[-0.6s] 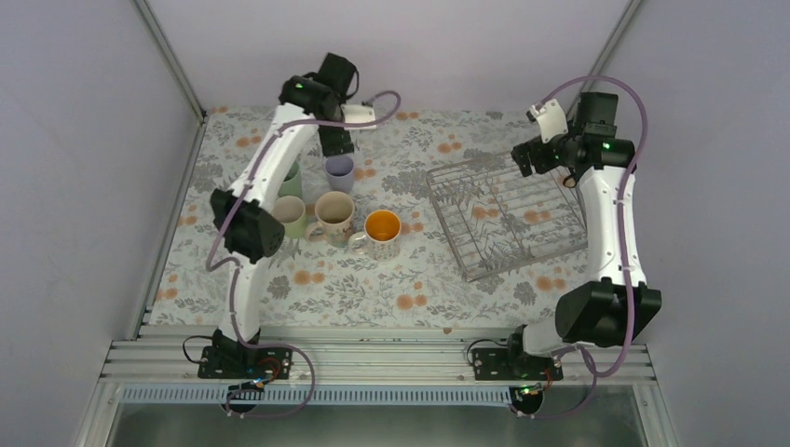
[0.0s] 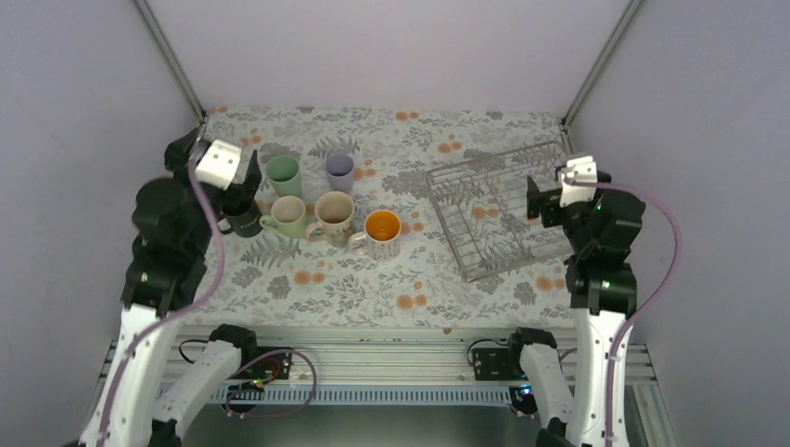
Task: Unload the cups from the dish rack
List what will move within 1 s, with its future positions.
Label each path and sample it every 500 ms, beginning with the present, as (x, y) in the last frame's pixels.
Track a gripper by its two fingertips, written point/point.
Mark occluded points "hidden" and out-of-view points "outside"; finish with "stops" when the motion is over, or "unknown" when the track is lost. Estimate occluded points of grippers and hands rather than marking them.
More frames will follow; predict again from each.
robot's left gripper: (199, 130)/(256, 151) (215, 174)/(264, 185) (215, 170)/(264, 179)
robot's right gripper: (529, 178)/(579, 167) (506, 203)/(550, 188) (499, 209)/(541, 194)

